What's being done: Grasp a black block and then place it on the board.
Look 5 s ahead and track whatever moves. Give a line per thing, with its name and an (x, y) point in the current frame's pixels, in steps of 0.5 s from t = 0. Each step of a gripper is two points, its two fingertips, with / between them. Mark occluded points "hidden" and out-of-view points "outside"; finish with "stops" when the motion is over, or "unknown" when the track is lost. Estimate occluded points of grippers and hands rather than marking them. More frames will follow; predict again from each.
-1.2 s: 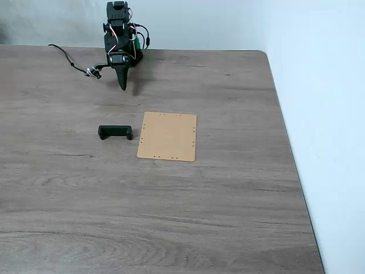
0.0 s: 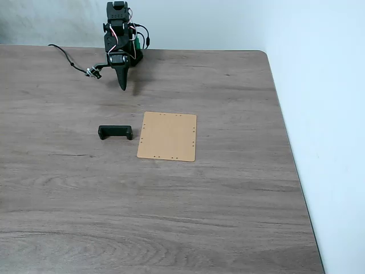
gripper: (123, 91)/(123, 91) (123, 91)/(123, 91) (123, 91)/(123, 91) (123, 91)/(123, 91) (119, 93)/(119, 93) (110, 93)/(111, 94) (104, 103)/(106, 106) (114, 113)/(115, 117) (117, 120)/(118, 126) (112, 125)/(112, 130) (108, 128)/(107, 132)

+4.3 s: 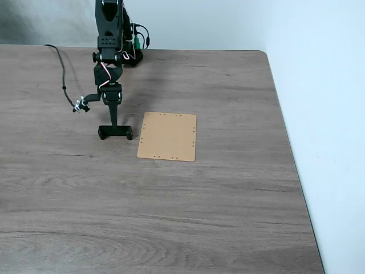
black clamp-shaped block: (115, 132) (115, 131) (114, 130) (116, 128) (129, 121) (158, 120) (172, 125) (172, 129) (168, 132) (165, 130) (165, 130)
gripper: (115, 124)/(115, 129) (110, 127)/(109, 132) (105, 130)/(105, 132) (102, 130)/(102, 130) (115, 123)/(115, 123) (152, 124)/(152, 124) (163, 130)/(163, 130) (160, 133)/(160, 133) (158, 135)/(163, 138) (149, 122)/(149, 122) (122, 108)/(122, 108)

